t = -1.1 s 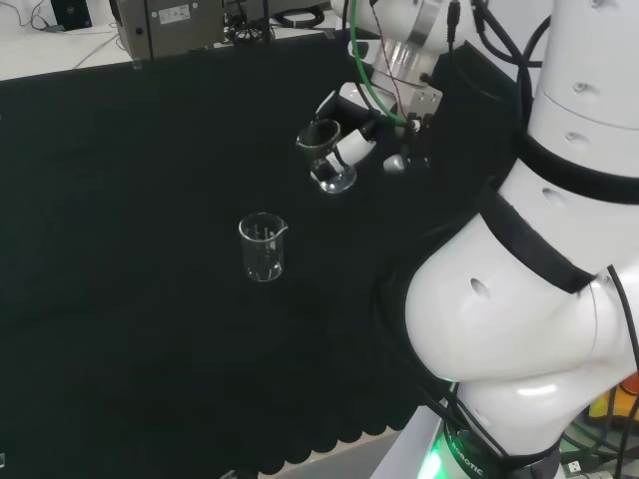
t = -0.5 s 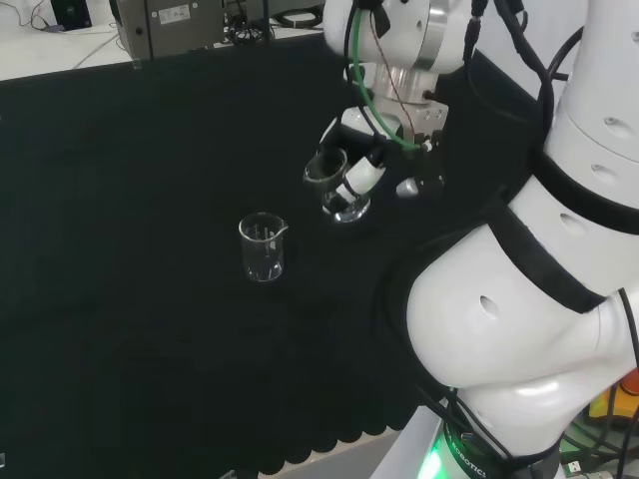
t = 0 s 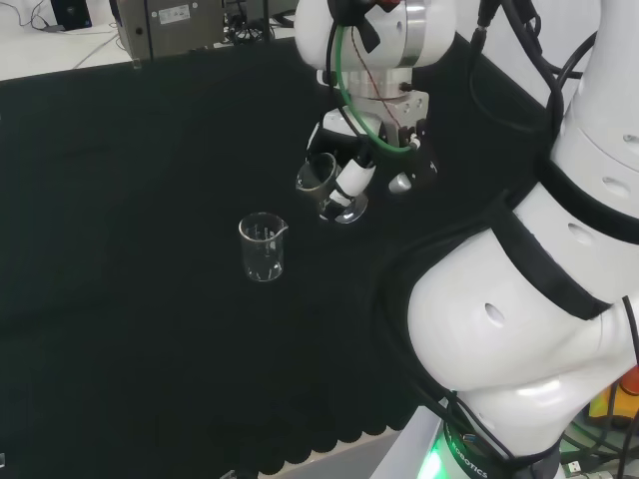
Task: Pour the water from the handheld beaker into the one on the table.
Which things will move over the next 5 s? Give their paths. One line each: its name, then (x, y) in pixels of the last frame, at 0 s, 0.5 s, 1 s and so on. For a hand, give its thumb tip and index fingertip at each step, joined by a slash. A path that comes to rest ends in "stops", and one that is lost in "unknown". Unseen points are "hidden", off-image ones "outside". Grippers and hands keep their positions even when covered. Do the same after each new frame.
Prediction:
clear glass beaker: (332, 189) (323, 191) (316, 194) (314, 198) (312, 202) (309, 204) (304, 204) (299, 204) stops
white and black robot hand: (326, 215)/(310, 163) (318, 217)/(301, 167) (311, 220)/(292, 171) (310, 225)/(288, 176) (308, 229)/(285, 181) (306, 232)/(282, 185) (301, 233)/(279, 186) (296, 233)/(277, 186) stops

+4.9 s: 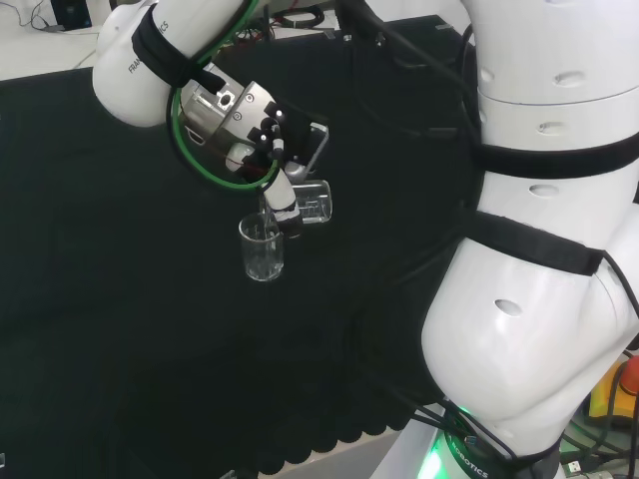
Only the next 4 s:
white and black robot hand: (294, 233)/(275, 187) (293, 233)/(274, 187) (291, 233)/(273, 187) (290, 232)/(272, 186) (289, 231)/(271, 186) (289, 231)/(271, 186) (288, 231)/(271, 186) (288, 228)/(273, 182) (295, 219)/(277, 175)

